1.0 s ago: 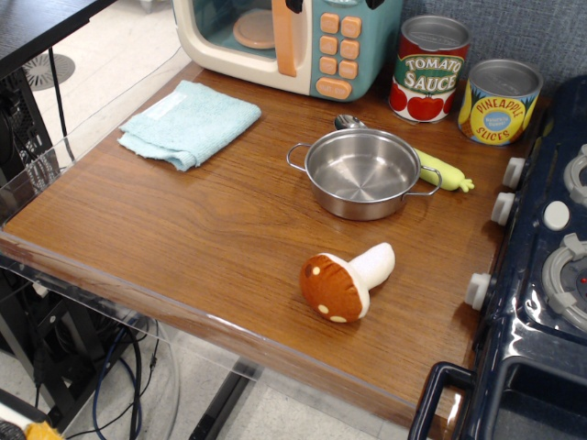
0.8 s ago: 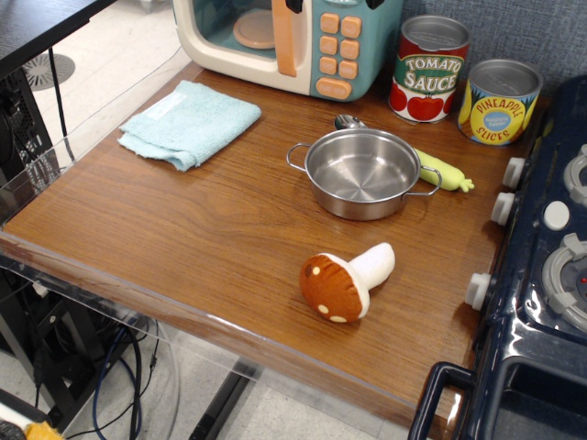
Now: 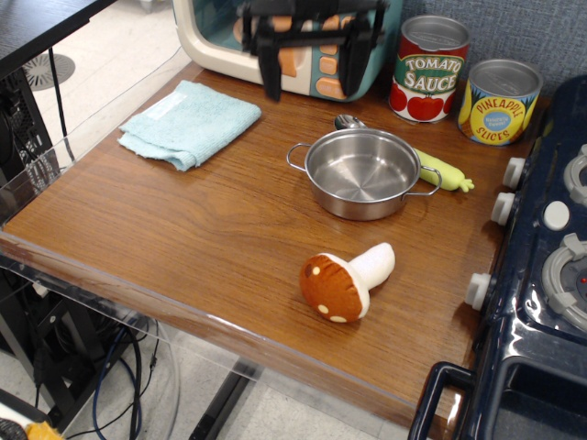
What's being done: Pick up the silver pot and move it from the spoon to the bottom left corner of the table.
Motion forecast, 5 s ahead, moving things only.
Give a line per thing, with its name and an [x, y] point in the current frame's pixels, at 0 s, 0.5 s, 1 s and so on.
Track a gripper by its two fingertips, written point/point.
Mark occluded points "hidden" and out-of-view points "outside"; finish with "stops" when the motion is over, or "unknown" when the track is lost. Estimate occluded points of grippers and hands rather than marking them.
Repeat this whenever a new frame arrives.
silver pot: [363, 173] [363, 173] [363, 173] [363, 173] [372, 173] [354, 158] [336, 143] [237, 160] [156, 193] [174, 224] [183, 225]
black robot gripper: [274, 100]/[349, 95] [280, 139]/[352, 134] [289, 177]/[356, 168] [297, 197]/[352, 192] [314, 204]/[337, 193] [291, 186]/[310, 174] [268, 168]/[283, 155] [171, 192]/[187, 178] [93, 231]/[110, 216] [115, 259]/[133, 246] [121, 264]/[150, 252]

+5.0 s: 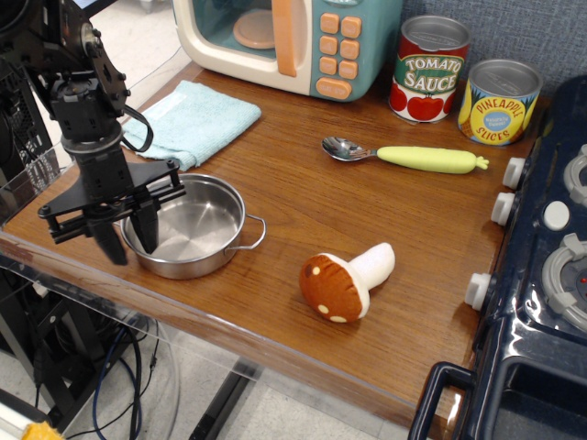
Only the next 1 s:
black robot gripper: [121, 264]/[150, 252] [96, 270]/[160, 247] [84, 239]/[163, 218]

